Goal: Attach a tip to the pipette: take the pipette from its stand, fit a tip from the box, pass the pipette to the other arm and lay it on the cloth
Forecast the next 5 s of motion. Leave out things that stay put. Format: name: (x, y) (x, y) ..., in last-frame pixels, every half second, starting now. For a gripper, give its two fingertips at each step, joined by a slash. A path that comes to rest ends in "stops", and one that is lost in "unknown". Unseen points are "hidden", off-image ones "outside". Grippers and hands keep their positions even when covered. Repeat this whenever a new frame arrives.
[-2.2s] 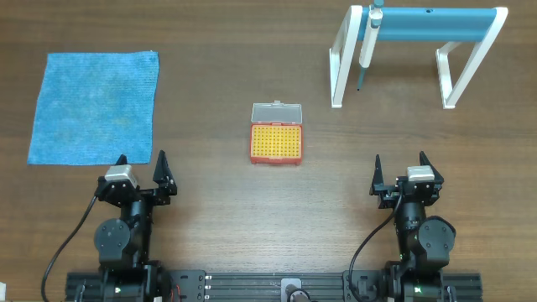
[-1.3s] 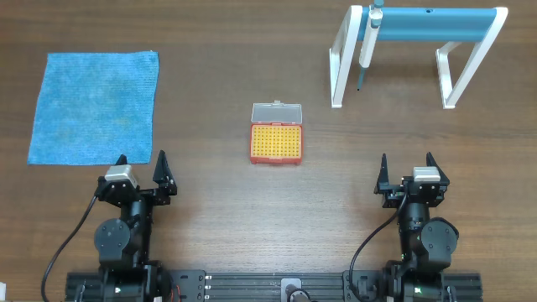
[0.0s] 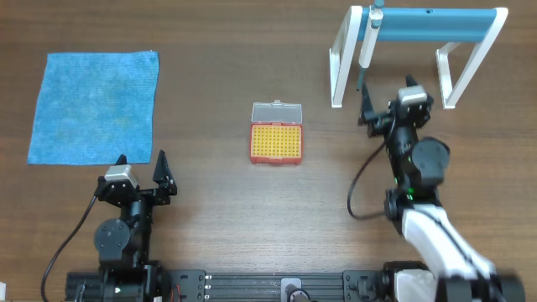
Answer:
white and blue pipette: (370, 39) (370, 39) (370, 39) (375, 38) (382, 37) (362, 47) (276, 98) (269, 104) stops
right gripper: (363, 81)/(409, 75) (359, 48)/(399, 45) (357, 46)/(396, 44) (361, 44)/(391, 43) (368, 43)/(387, 43) (348, 51)/(368, 51) (258, 101)/(281, 98) (256, 112)/(277, 107) stops

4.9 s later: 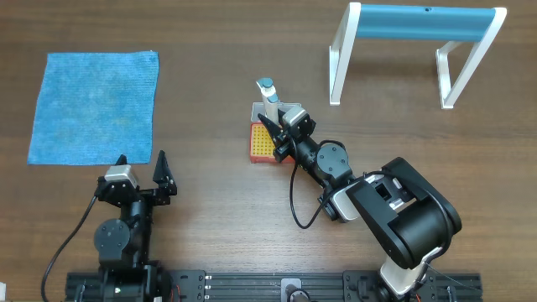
white and blue pipette: (271, 107) (270, 106) (279, 92) (275, 109) (266, 122) (245, 127) (238, 136) (241, 133) (243, 143) (167, 133) (135, 119)
yellow pipette tip: hidden hidden hidden hidden (263, 207) (252, 212) (252, 222) (254, 218) (258, 223) (196, 207) hidden
left gripper: (123, 154)/(162, 150) (123, 154)/(162, 150) (123, 154)/(162, 150) (150, 152)/(173, 152) (178, 148)/(187, 152) (217, 130)/(219, 134) (248, 114)/(243, 118) (248, 112)/(244, 117) (249, 117)/(245, 120) (170, 108)/(164, 112) (139, 97)/(137, 101)
right gripper: (258, 114)/(278, 109) (258, 113)/(277, 108) (265, 102)/(287, 96) (259, 125)/(271, 124) (249, 143)/(254, 146) (230, 149)/(235, 151) (225, 159)/(231, 160) (228, 154)/(234, 157) (231, 174)/(243, 172) (276, 157)/(285, 160) (297, 162)/(303, 157)

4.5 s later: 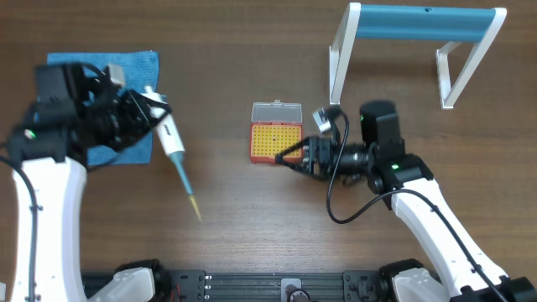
white and blue pipette: (167, 133) (135, 119) (103, 105) (90, 100) stops
yellow pipette tip: (196, 207) hidden hidden hidden hidden (90, 159) stops
left gripper: (170, 108)/(164, 112) (139, 97)/(137, 101) (107, 87)/(109, 89) (88, 72)/(95, 73) (78, 55)/(90, 56) (88, 86)/(112, 87) (129, 190)/(176, 193) (134, 194)/(180, 194) (113, 175)/(158, 169) (91, 149)/(136, 139) (132, 152)/(177, 153)
right gripper: (276, 157)/(285, 160) (297, 162)/(303, 157) (317, 167)/(322, 155) (328, 166)/(331, 146) (332, 160)/(334, 135) (343, 164)/(360, 139) (365, 184)/(419, 167) (364, 187)/(414, 172) stops

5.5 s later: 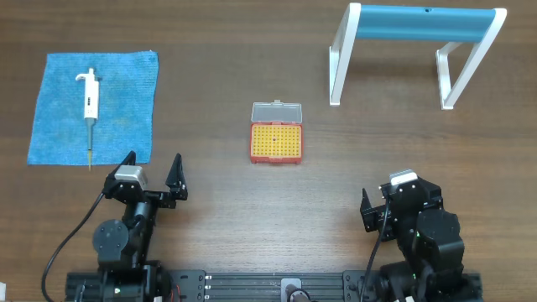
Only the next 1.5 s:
right gripper: (363, 188)/(412, 174) (384, 153)/(438, 149) (382, 151)/(435, 146) (375, 155)/(426, 149)

